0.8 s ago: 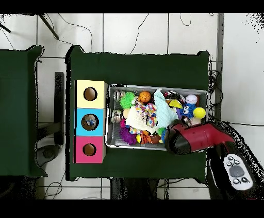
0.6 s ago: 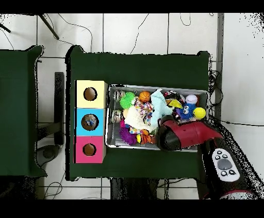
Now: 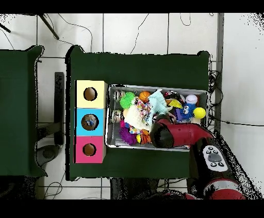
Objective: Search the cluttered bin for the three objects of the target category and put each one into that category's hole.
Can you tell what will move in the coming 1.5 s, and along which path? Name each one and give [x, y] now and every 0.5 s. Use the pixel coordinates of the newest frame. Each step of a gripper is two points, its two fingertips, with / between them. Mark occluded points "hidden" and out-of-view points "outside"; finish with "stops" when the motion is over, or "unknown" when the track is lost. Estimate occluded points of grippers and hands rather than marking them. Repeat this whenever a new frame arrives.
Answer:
gripper: [160, 113]/[168, 114] [162, 113]/[170, 114] [176, 125]/[184, 128] [190, 132]/[199, 132]

